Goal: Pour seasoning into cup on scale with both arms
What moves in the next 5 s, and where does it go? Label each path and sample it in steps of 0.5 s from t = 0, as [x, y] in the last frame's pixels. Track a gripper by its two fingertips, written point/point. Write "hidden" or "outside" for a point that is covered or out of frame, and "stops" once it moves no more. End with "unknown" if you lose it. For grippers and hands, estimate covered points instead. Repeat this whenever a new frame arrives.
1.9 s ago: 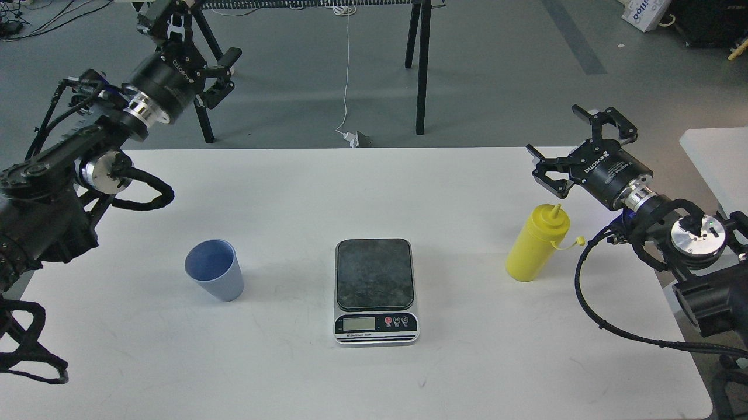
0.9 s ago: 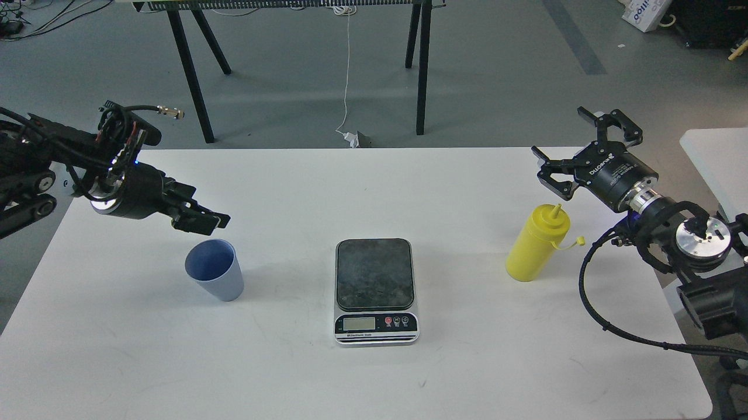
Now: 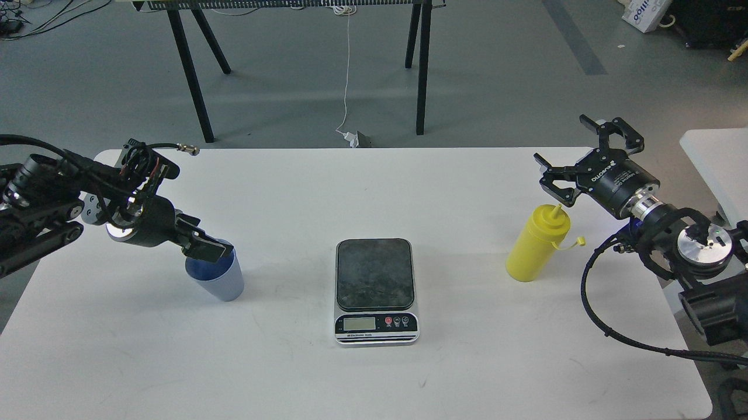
blue plastic cup: [215, 270] [215, 270] [215, 270] [224, 245] [320, 220] [368, 237] [365, 257] [370, 257] stops
robot's left gripper: [234, 242]/[204, 217] [227, 256]/[197, 234] [217, 252]/[214, 249] [215, 236]/[214, 235] [330, 153]/[329, 153] [372, 224]/[371, 223] [364, 235]/[360, 231] [374, 241]/[349, 214] [370, 123]/[337, 121] outside/[269, 18] outside/[275, 42]
robot's right gripper: [588, 117]/[545, 151] [589, 117]/[545, 151] [591, 122]/[548, 155] [592, 125]/[548, 158] [593, 127]/[550, 159] [597, 129]/[553, 161] [600, 130]/[556, 161] [600, 135]/[556, 166] [644, 83]/[593, 118] [708, 184]/[659, 214] [616, 266]/[577, 292]

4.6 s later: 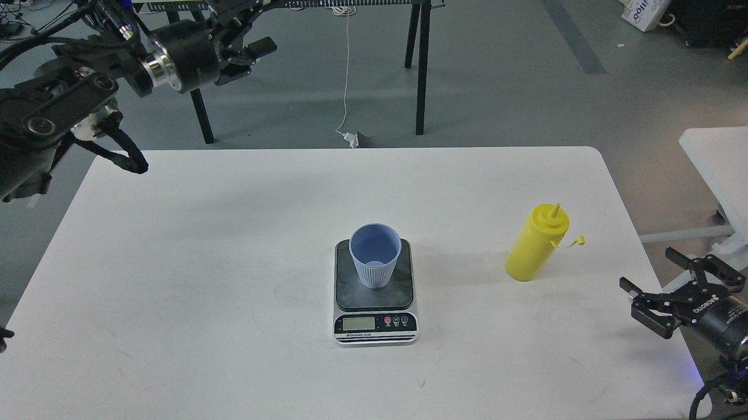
yellow squeeze bottle: [538, 243] [538, 243] [538, 243] [538, 243] [536, 211] [533, 128] [458, 83] [408, 124] [392, 145] [371, 153] [389, 137]
robot's left gripper: outside/[273, 27] [280, 5]/[272, 48] [276, 18]/[268, 60] [274, 27]/[267, 68] [274, 35]/[266, 76] [265, 30]/[259, 71] outside/[210, 42] outside/[189, 48] [160, 18]/[196, 66] [155, 22]/[191, 69] [156, 39]/[190, 85]
robot's right gripper: [680, 245]/[635, 271] [603, 267]/[565, 291] [570, 259]/[534, 284] [559, 248]/[525, 272] [532, 245]/[522, 251] [530, 158]/[530, 158] [462, 59]/[462, 59] [407, 91]/[407, 91] [389, 114]/[389, 114] [367, 121]/[368, 121] [387, 109]/[388, 109]

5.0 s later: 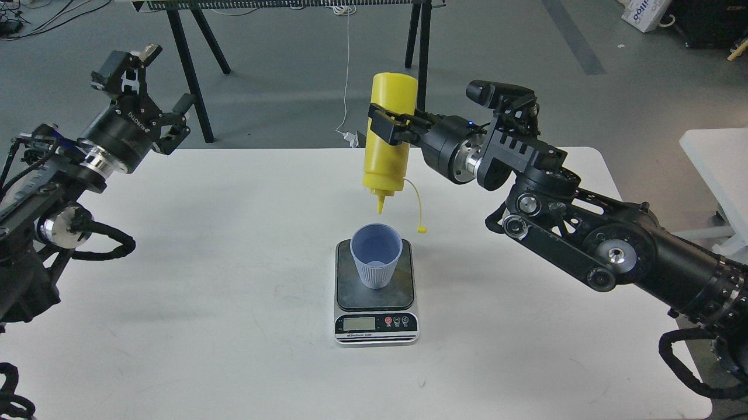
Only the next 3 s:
yellow squeeze bottle: [389, 136] [490, 23] [543, 126] [530, 209] [509, 238] [510, 243] [511, 248]
robot's left gripper: [156, 40]/[189, 85] [107, 50]/[136, 97] [101, 49]/[127, 96] [110, 43]/[136, 91] stops
robot's right gripper: [389, 106]/[389, 106] outside [542, 149]/[541, 150] [524, 220]/[522, 221] [517, 243]/[489, 262] [532, 242]/[496, 269] [589, 262]/[551, 298]

